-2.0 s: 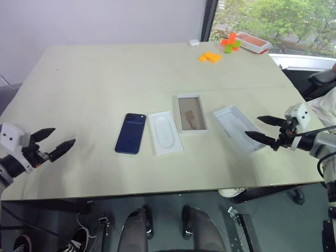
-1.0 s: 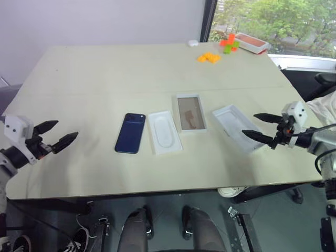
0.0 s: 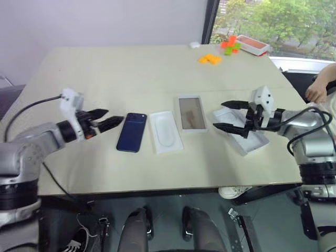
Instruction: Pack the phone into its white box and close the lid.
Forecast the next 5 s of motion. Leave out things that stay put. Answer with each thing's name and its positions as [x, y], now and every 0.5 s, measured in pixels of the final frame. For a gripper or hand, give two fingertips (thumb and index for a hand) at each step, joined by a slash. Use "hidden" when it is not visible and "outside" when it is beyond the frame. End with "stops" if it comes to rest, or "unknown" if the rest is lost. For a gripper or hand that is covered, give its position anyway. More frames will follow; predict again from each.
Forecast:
white insert tray: [165, 133] [165, 133] [165, 133] [165, 133] [172, 132] [154, 111] [142, 108] [145, 108] [153, 108] [170, 122] [179, 130]
white box base with brown interior: [192, 113] [192, 113] [192, 113] [192, 113] [192, 113] [192, 113] [192, 113] [192, 120] [178, 133] stops
left gripper: [109, 111]/[124, 118] [154, 131]/[160, 130] [160, 131]/[167, 128] [161, 131]/[165, 129] [162, 134]/[164, 133] [144, 115]/[146, 113] [132, 112]/[134, 110] [135, 111]/[137, 109] [143, 111]/[145, 109] [160, 123]/[162, 121] [170, 127]/[173, 125]
right gripper: [220, 104]/[212, 124] [213, 108]/[206, 129] [213, 108]/[205, 128] [212, 107]/[205, 127] [212, 106]/[204, 126] [202, 119]/[196, 139] [193, 122]/[187, 136] [188, 133]/[185, 137] [173, 149]/[172, 153] [195, 134]/[194, 150] [201, 122]/[198, 136]
human hand: [326, 100]/[318, 103] [326, 104]/[318, 111] [333, 104]/[326, 111] outside outside outside outside outside outside outside outside

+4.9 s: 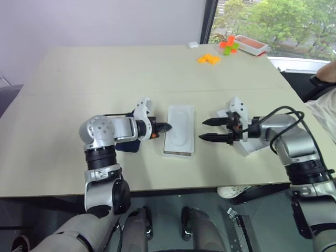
dark blue phone: [131, 133] [131, 133] [131, 133] [131, 133] [131, 133] [131, 133] [131, 133] [131, 133] [131, 133] [135, 133] [140, 130]
left gripper: [170, 128]/[172, 127] [171, 122]/[175, 120] [151, 108]/[156, 107] [129, 107]/[139, 109] [124, 106]/[135, 110] [118, 108]/[130, 111] [116, 116]/[123, 116] [118, 129]/[122, 126] [120, 130]/[124, 125] [125, 131]/[129, 127] [129, 128]/[134, 120]
right gripper: [202, 123]/[198, 137] [200, 120]/[196, 134] [188, 116]/[183, 129] [173, 127]/[171, 131] [175, 135]/[175, 136] [174, 132]/[173, 133] [167, 116]/[166, 118] [147, 123]/[146, 125] [143, 124]/[142, 126] [144, 123]/[143, 125] [145, 122]/[145, 124]

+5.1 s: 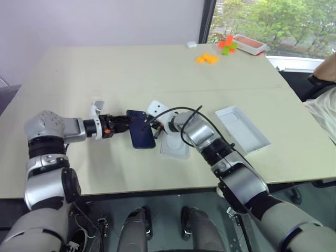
dark blue phone: [141, 129] [138, 132] [139, 131] [136, 127] [129, 124] [126, 120] [125, 119] [127, 120] [125, 119] [135, 117] [160, 131]
white insert tray: [175, 134] [175, 134] [175, 134] [175, 134] [175, 134] [176, 134] [178, 134] [175, 132] [167, 138] stops
white box base with brown interior: [175, 135] [175, 135] [175, 135] [175, 135] [175, 135] [176, 135] [178, 135] [175, 133] [167, 139] stops
left gripper: [130, 128]/[134, 119] [133, 134]/[138, 126] [133, 132]/[138, 128] [132, 131]/[135, 128] [125, 128]/[128, 125] [122, 124]/[125, 121] [121, 123]/[124, 120] [123, 124]/[125, 121] [122, 123]/[124, 120] [132, 121]/[134, 118] [155, 135]/[158, 132]
right gripper: [145, 121]/[145, 123] [144, 122]/[143, 124] [145, 122]/[144, 124] [145, 117]/[142, 121] [158, 125]/[154, 138] [176, 150]/[174, 167] [174, 150]/[173, 158] [173, 148]/[172, 154] [165, 154]/[163, 162] [163, 146]/[161, 168] [201, 120]/[197, 140]

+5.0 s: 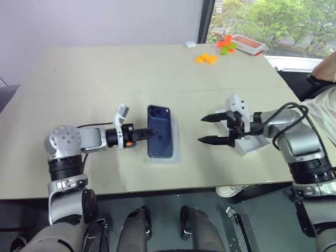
dark blue phone: [160, 131] [162, 136] [164, 139] stops
left gripper: [155, 135]/[158, 132] [156, 137]/[159, 134] [155, 136]/[159, 133] [154, 134]/[159, 132] [133, 124]/[140, 125] [121, 115]/[133, 121] [121, 118]/[133, 124] [121, 119]/[133, 125] [121, 118]/[133, 124] stops
right gripper: [201, 120]/[197, 140] [199, 121]/[195, 140] [195, 121]/[191, 140] [191, 119]/[186, 138] [186, 111]/[181, 127] [178, 105]/[175, 109] [168, 114]/[167, 117] [162, 126]/[161, 128] [164, 126]/[163, 129] [163, 130]/[163, 132] [163, 133]/[162, 135]

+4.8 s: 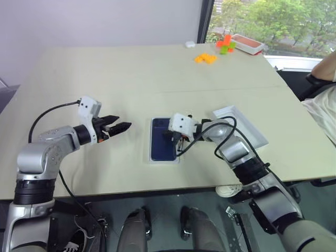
white box lid: [240, 130] [240, 130] [240, 130] [240, 130] [240, 130] [240, 130] [240, 130] [233, 122] [219, 107] [202, 90] [177, 100]
left gripper: [120, 117]/[132, 123] [119, 116]/[132, 122] [123, 115]/[135, 125] [129, 115]/[139, 128] [133, 116]/[142, 130] [135, 117]/[144, 132] [137, 119]/[146, 134] [136, 117]/[145, 132] [134, 114]/[143, 129] [129, 110]/[140, 123] [124, 103]/[135, 114]
right gripper: [163, 133]/[162, 135] [162, 133]/[162, 135] [184, 123]/[178, 132] [212, 111]/[199, 128] [225, 107]/[211, 128] [225, 107]/[213, 130] [225, 108]/[215, 132] [219, 109]/[213, 128] [210, 103]/[205, 111] [198, 94]/[194, 93] [176, 101]/[172, 98]

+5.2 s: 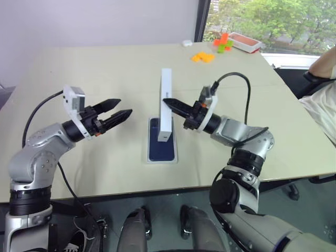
white box lid: [165, 104] [162, 105] [157, 118] [150, 127] [141, 131] [144, 135] [148, 134] [156, 134] [160, 137] [162, 139] [163, 138]
left gripper: [121, 100]/[133, 110] [121, 100]/[132, 110] [124, 103]/[135, 112] [129, 108]/[139, 115] [128, 110]/[136, 116] [129, 122]/[131, 124] [140, 128]/[141, 130] [152, 126]/[154, 128] [142, 126]/[143, 127] [135, 131]/[136, 132] [146, 140]/[147, 141]
right gripper: [166, 103]/[162, 100] [163, 103]/[159, 100] [158, 114]/[154, 111] [152, 121]/[148, 118] [143, 125]/[139, 122] [144, 130]/[140, 127] [150, 125]/[146, 123] [193, 131]/[188, 138] [186, 128]/[183, 133] [181, 126]/[180, 127] [177, 127]/[177, 129]

